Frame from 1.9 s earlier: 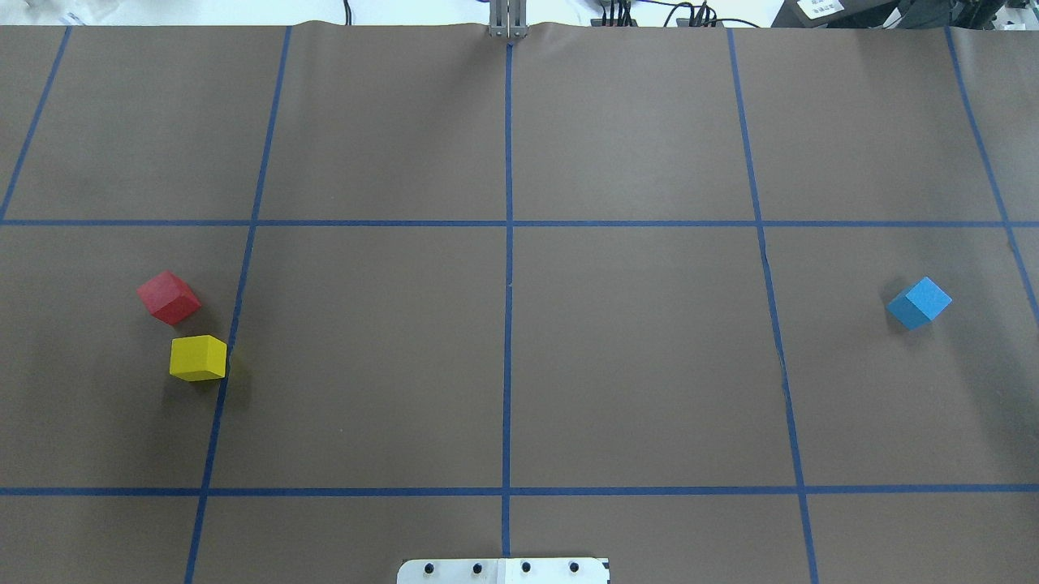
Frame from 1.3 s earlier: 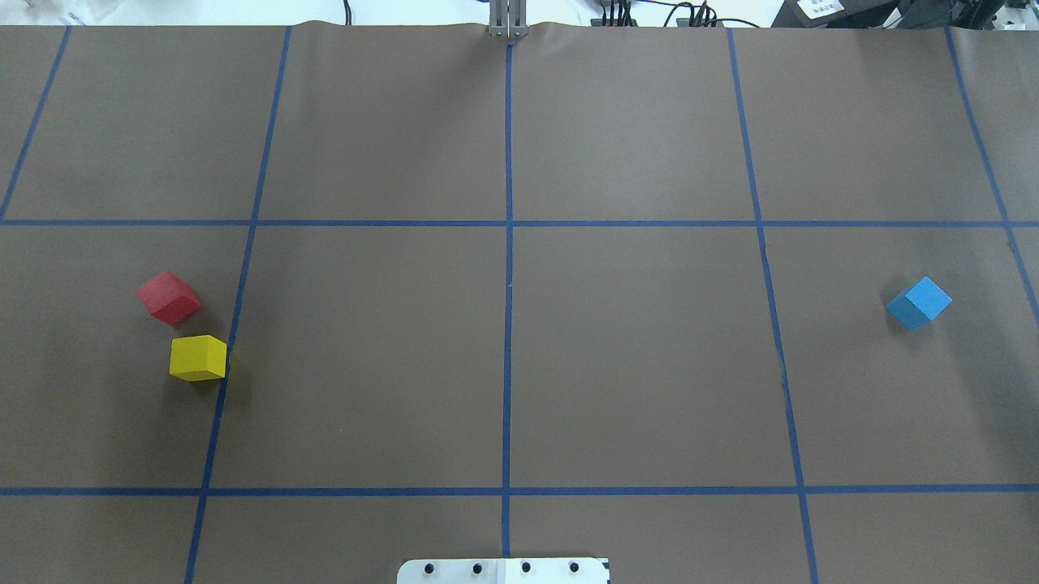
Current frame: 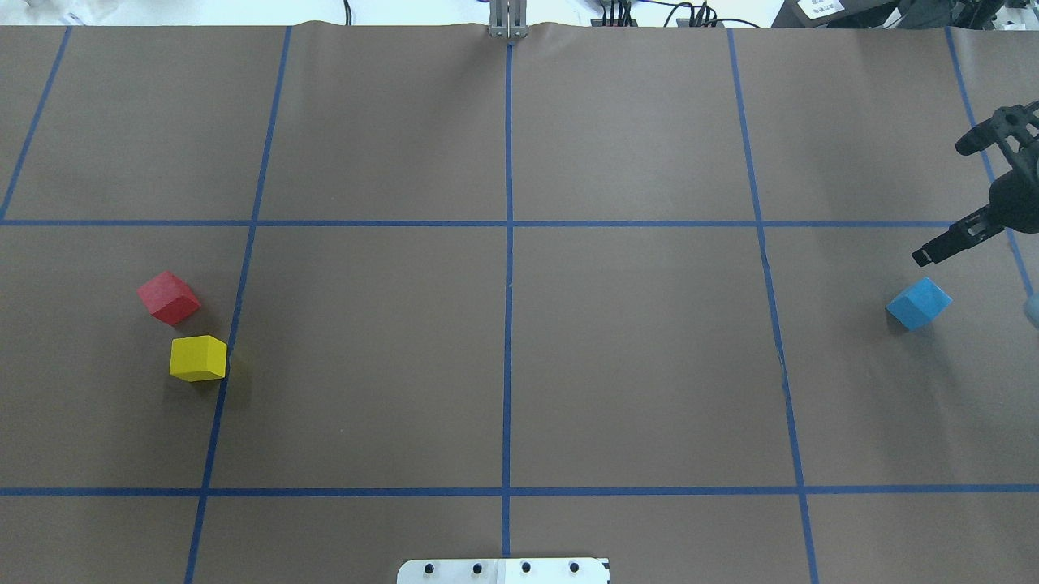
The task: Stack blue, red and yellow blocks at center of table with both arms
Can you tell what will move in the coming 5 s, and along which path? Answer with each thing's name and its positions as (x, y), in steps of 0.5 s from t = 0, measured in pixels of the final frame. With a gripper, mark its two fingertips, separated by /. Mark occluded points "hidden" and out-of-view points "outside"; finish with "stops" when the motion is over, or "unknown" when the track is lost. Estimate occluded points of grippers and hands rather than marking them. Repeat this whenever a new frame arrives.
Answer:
blue block: (919, 303) (919, 303) (919, 303) (917, 303) (913, 304) (902, 296) (839, 239) (723, 207) (556, 229) (529, 263) (520, 273)
robot's right gripper: (911, 269)/(954, 242) (907, 293)/(949, 266) (911, 315)/(951, 287) (908, 320)/(948, 292) (907, 321)/(942, 297) (895, 306)/(917, 290) (839, 249)/(865, 236) (694, 211)/(727, 205) (539, 232)/(576, 235) (513, 266)/(549, 270) (505, 277)/(539, 280)

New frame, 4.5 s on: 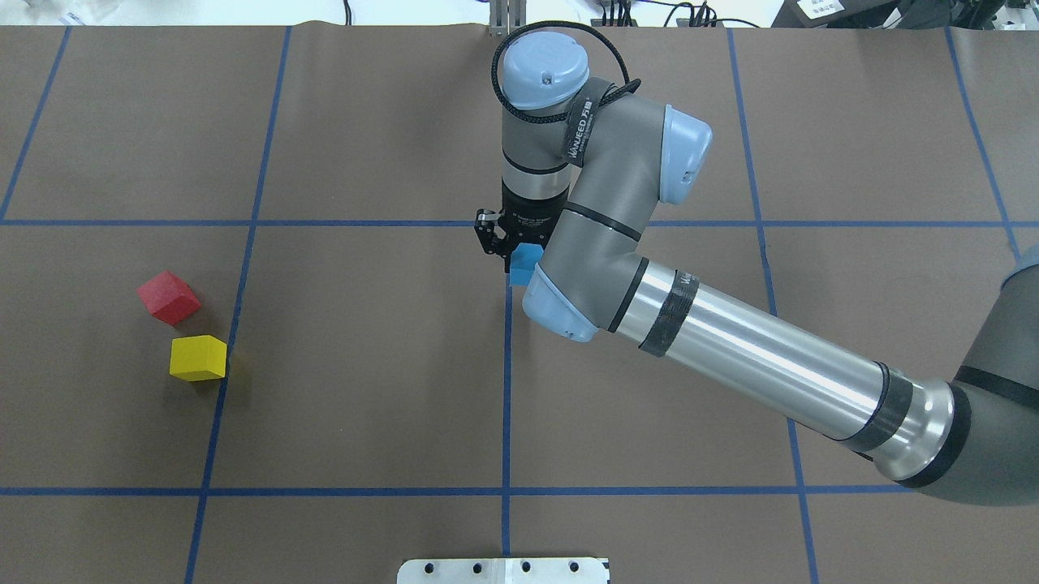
blue block: (528, 264) (520, 274) (516, 282) (512, 289) (508, 294) stops
robot's left gripper: outside outside outside outside outside outside outside/(22, 182) (61, 232)/(131, 225) (103, 263)/(171, 247) (92, 267)/(160, 247) (106, 277)/(171, 256)
robot's right gripper: (513, 267)/(548, 271) (504, 278)/(539, 280) (500, 284)/(534, 286) (497, 293)/(531, 294) (473, 290)/(531, 295) (506, 223)/(569, 234) (668, 154)/(732, 170) (797, 158)/(861, 158) (865, 167)/(927, 158) stops

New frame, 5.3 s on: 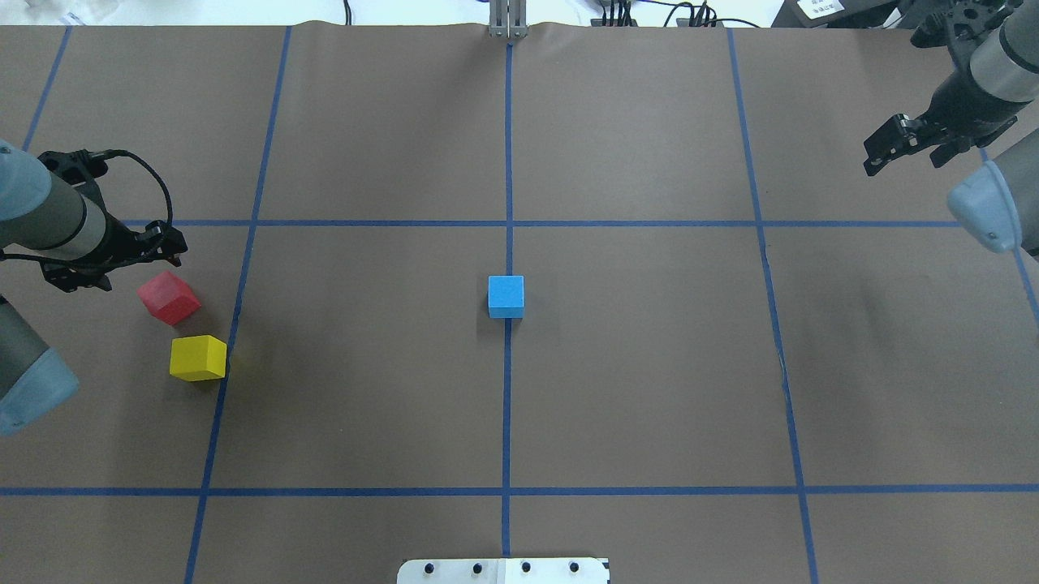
red block: (169, 297) (169, 297) (169, 297) (167, 295) (166, 292) (178, 238) (333, 225) (441, 241) (487, 267) (500, 278) (502, 281)
robot's left gripper: (114, 284)/(178, 263) (124, 292)/(188, 272) (134, 305)/(197, 286) (140, 309)/(200, 292) (153, 301)/(190, 291) (164, 247)/(203, 237) (305, 224)/(346, 219) (442, 252)/(482, 253) (479, 281)/(516, 282) (484, 285)/(520, 286) (485, 288)/(522, 288)

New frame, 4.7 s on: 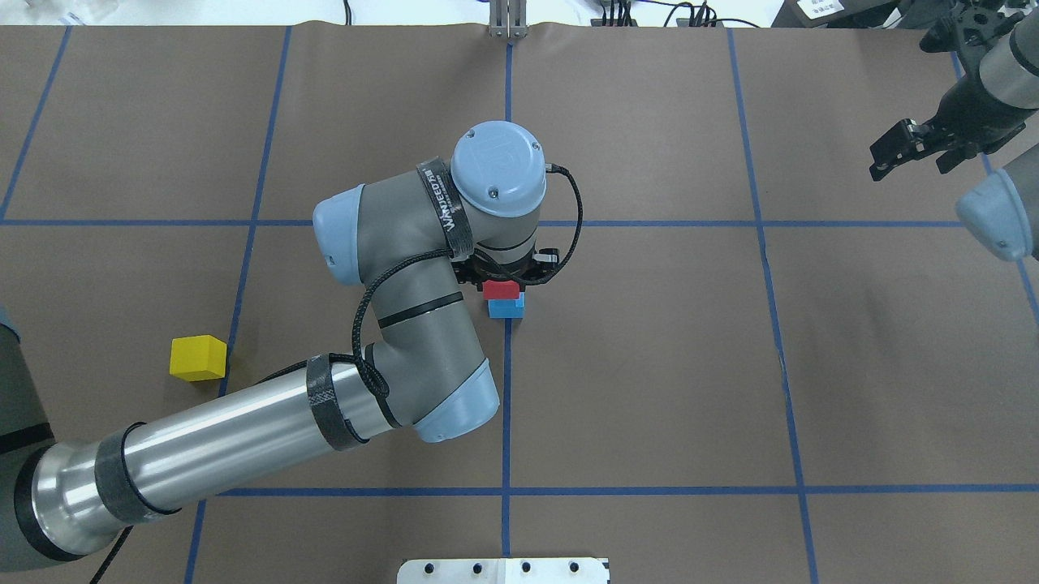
robot's left gripper: (484, 286)/(520, 286) (486, 288)/(523, 289) (481, 290)/(525, 291) (474, 285)/(538, 284) (382, 260)/(452, 262) (267, 261)/(338, 269) (196, 287)/(264, 297) (176, 298)/(243, 306) (171, 305)/(236, 312) (166, 308)/(232, 315) (159, 316)/(225, 320)

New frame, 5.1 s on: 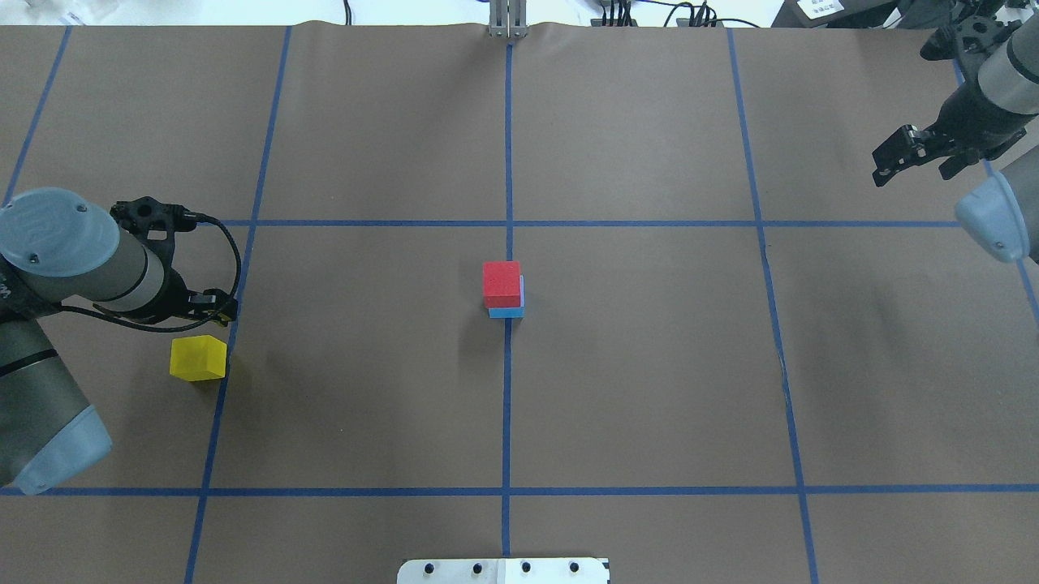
yellow block: (198, 359) (198, 359) (198, 359) (198, 359) (201, 357) (198, 359) (253, 297) (355, 250) (424, 248) (457, 261) (489, 273)
robot's left gripper: (159, 317)/(225, 320) (163, 325)/(229, 326) (164, 340)/(229, 341) (173, 358)/(238, 360) (180, 362)/(233, 363) (183, 364)/(223, 365) (229, 294)/(275, 293) (352, 248)/(399, 249) (450, 251)/(491, 252) (472, 265)/(513, 266) (481, 277)/(520, 277)

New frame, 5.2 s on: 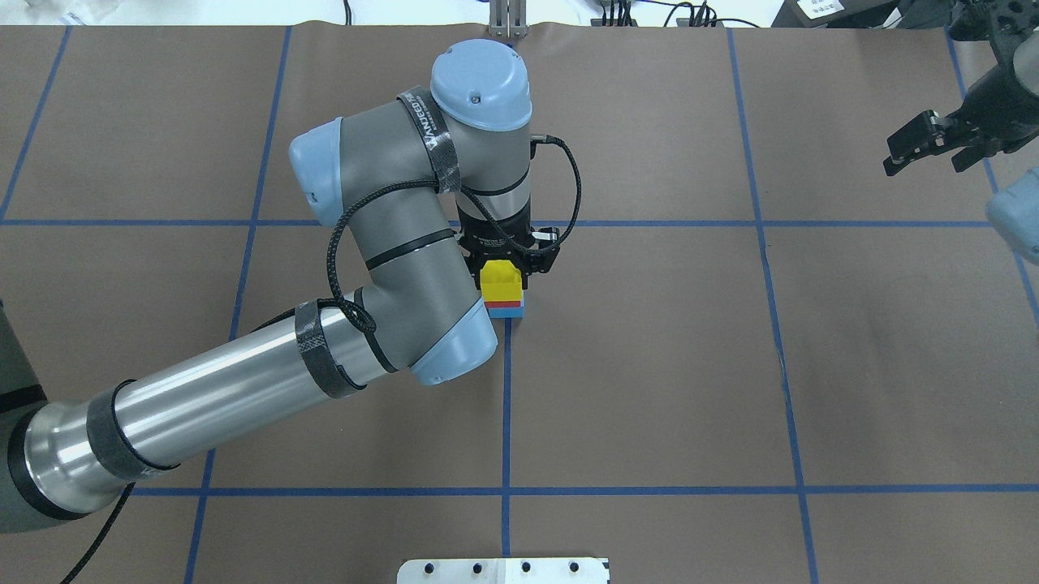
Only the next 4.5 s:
robot's left gripper: (483, 284)/(522, 284) (486, 285)/(527, 285) (468, 274)/(536, 273) (372, 216)/(442, 214) (118, 128)/(184, 143) outside outside outside outside outside
robot's right gripper: (889, 170)/(953, 166) (890, 169)/(955, 165) (891, 168)/(956, 164) (895, 168)/(959, 165) (898, 170)/(961, 167) (929, 172)/(995, 172) (1011, 173)/outside outside outside outside

